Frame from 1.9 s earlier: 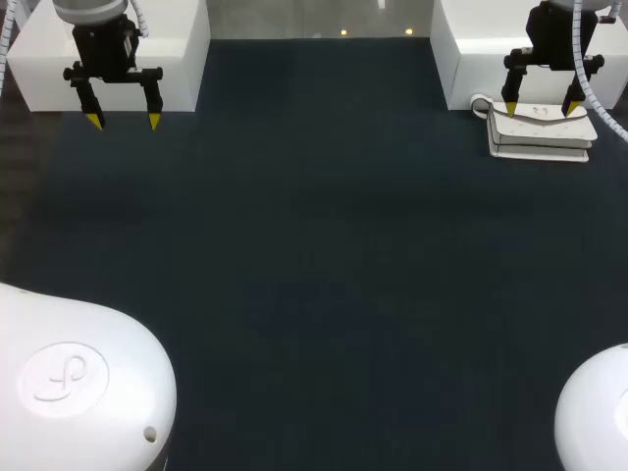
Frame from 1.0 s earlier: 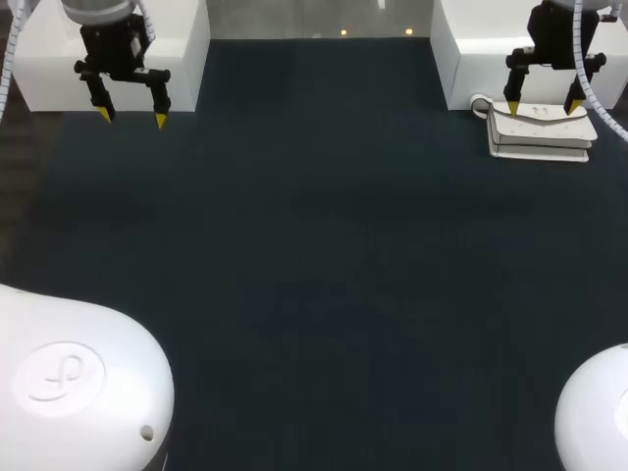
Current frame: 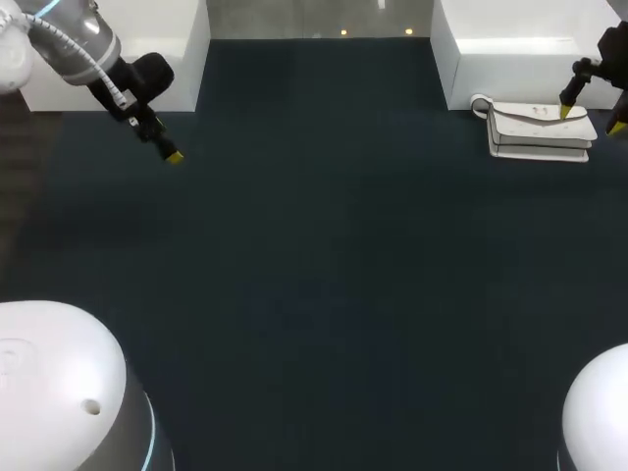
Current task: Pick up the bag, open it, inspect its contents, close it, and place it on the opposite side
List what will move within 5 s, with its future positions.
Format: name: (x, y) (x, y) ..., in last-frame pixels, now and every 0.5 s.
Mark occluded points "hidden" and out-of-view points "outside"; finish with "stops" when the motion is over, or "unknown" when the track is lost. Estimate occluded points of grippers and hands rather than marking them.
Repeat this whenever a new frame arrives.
white handbag: (540, 131) (540, 131) (540, 131) (540, 131) (540, 131) (540, 131) (540, 131) (540, 131) (536, 131) (519, 136) (500, 139)
robot's left gripper: (166, 141) (172, 144) (180, 140) (192, 143) (200, 143) stops
robot's right gripper: (589, 122) (593, 124) (593, 125) (599, 126) (600, 128) (606, 136) (600, 132) (595, 129) (588, 129) (578, 130) (550, 135)

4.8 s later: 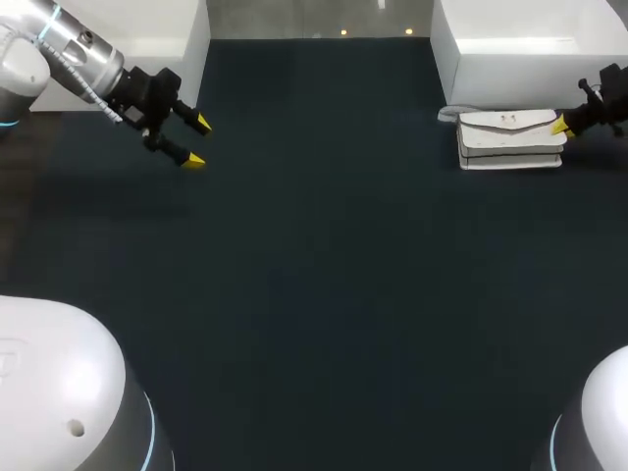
white handbag: (509, 138) (487, 140) (464, 142) (429, 151) (407, 160) (388, 164) (362, 169) (334, 178) (311, 184) stops
robot's right gripper: (559, 132) (550, 135) (522, 134) (477, 133) (451, 151) (451, 152) (407, 166) (369, 182) (361, 183) (358, 180) (373, 164)

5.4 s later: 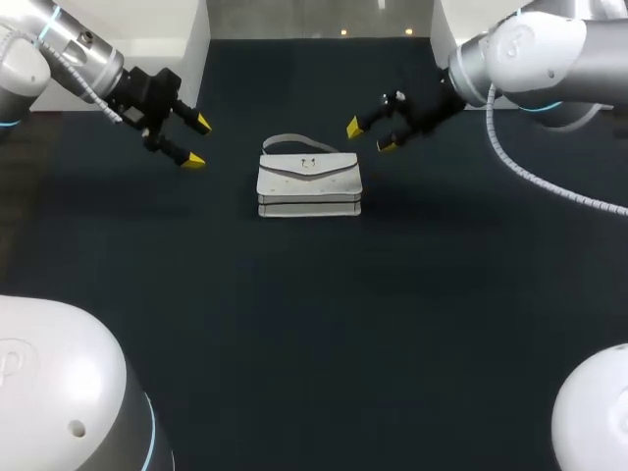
robot's left gripper: (200, 143) (200, 143) (207, 126) (216, 123) (222, 127) (228, 126) (242, 131) (247, 132) (249, 133) (251, 133) (260, 144)
robot's right gripper: (370, 138) (371, 140) (359, 123) (355, 149) (355, 153) (350, 174) (350, 187) (343, 189) (344, 187) (342, 187) (338, 191)

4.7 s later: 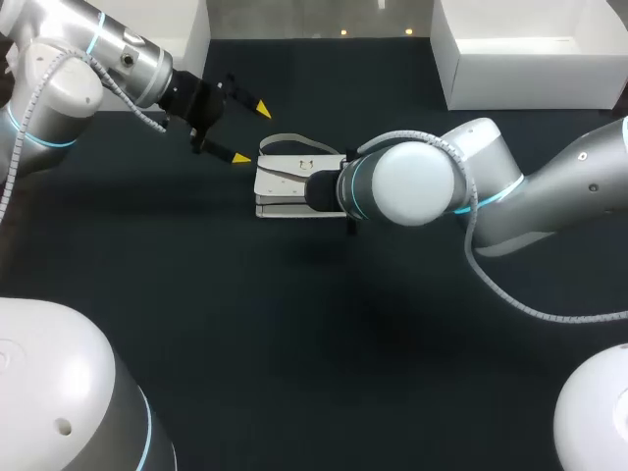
robot's left gripper: (254, 134) (260, 152) (272, 163) (283, 170) (288, 167) (287, 159) (285, 142) (281, 135) (287, 143) (294, 144) (297, 144)

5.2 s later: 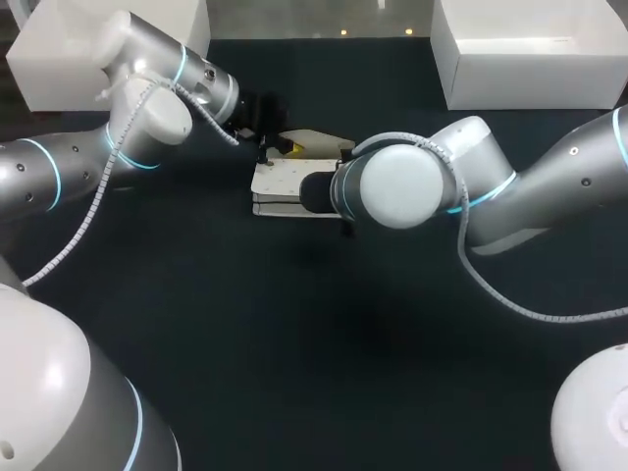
white handbag: (303, 176) (302, 170) (298, 153) (292, 139) (291, 135) (294, 131) (294, 130) (293, 130) (293, 130) (298, 131) (298, 133)
robot's left gripper: (297, 144) (295, 136) (291, 112) (281, 94) (279, 93) (281, 88) stops
robot's right gripper: (338, 191) (339, 187) (340, 163) (341, 148) (339, 136) (331, 109) (324, 105) (322, 109) (319, 124) (321, 131) (317, 132)

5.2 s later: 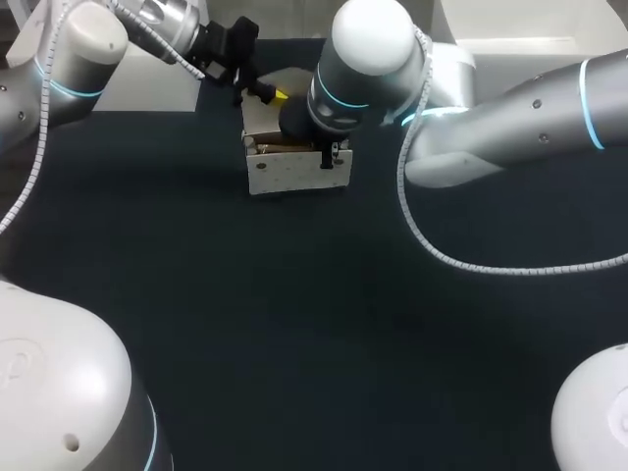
white handbag: (297, 133) (298, 134) (298, 134) (298, 134) (298, 134) (298, 134) (297, 139) (298, 141) (301, 142) (300, 152) (299, 156)
robot's left gripper: (283, 94) (283, 96) (282, 95) (283, 94) (283, 94) (283, 94) (284, 93) (287, 100) (292, 99) (290, 116) (289, 119)
robot's right gripper: (319, 139) (319, 144) (319, 145) (319, 145) (318, 145) (318, 145) (317, 127) (324, 115) (327, 133) (326, 153) (326, 152)

